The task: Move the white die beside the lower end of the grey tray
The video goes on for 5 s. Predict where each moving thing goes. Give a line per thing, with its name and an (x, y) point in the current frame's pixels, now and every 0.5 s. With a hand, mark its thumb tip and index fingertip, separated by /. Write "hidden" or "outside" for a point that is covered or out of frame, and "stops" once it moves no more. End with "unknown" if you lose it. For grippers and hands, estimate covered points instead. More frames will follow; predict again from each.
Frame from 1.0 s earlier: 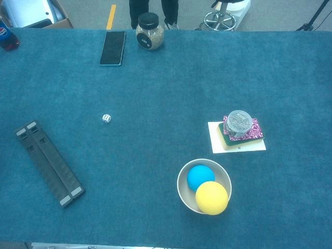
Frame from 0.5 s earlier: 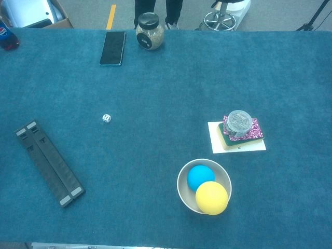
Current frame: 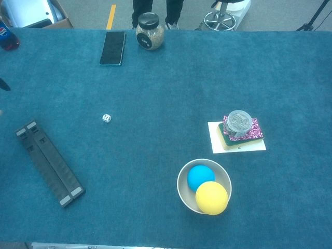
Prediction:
white die: (106, 118) (106, 118) (106, 118) (106, 118) (106, 118) (106, 118) (106, 118) (106, 118) (106, 119) (107, 118) (100, 100)
white and black robot hand: (2, 113)/(10, 90) (46, 120)/(57, 100) (77, 126)/(89, 108) (89, 123)/(100, 108) (96, 124)/(105, 109) (100, 124)/(109, 111) (106, 124)/(114, 112) (106, 122)/(112, 113) (105, 123)/(110, 114) (106, 122)/(110, 114) (99, 105)/(102, 96)

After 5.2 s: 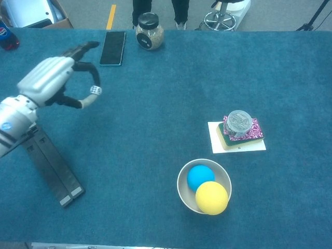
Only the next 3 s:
white die: (96, 90) (94, 96) (98, 131) (92, 189) (98, 190) stops
white and black robot hand: (95, 95)/(98, 86) (85, 102)/(87, 72) (76, 102)/(79, 49) (62, 115)/(67, 74) (53, 114)/(59, 78) outside outside

